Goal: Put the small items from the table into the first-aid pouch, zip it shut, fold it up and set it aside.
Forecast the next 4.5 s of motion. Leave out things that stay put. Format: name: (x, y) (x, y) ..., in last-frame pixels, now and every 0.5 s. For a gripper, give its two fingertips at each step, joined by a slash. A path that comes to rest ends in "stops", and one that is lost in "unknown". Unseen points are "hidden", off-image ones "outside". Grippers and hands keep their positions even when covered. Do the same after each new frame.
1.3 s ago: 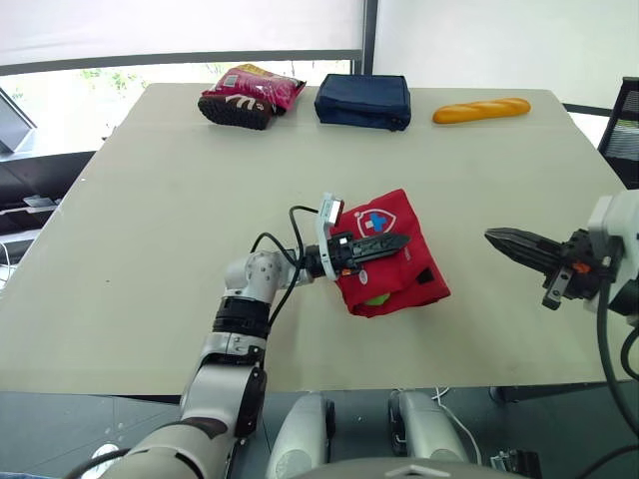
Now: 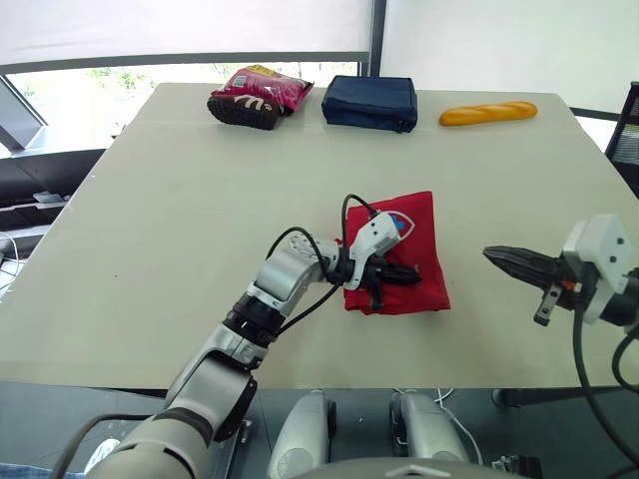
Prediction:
red first-aid pouch: (395, 255) (392, 255) (391, 255) (391, 254) (393, 250) (400, 236) (407, 221) (481, 181) (525, 177) (523, 180)
left gripper: (420, 275)/(420, 279) (398, 267)/(398, 270) (372, 253)/(372, 256) (342, 235)/(342, 238) (317, 220)/(317, 223) (311, 217)/(311, 220) (304, 215)/(304, 218) (308, 187)/(315, 216) (308, 164)/(321, 218) (288, 196)/(307, 239)
right gripper: (484, 249)/(483, 252) (440, 264)/(440, 267) (418, 257)/(419, 261) (411, 238)/(413, 241) (408, 222)/(410, 226) (422, 223)/(424, 227) (437, 224)/(439, 228) (504, 194)/(504, 199) (537, 190)/(527, 198) (531, 243)/(497, 239)

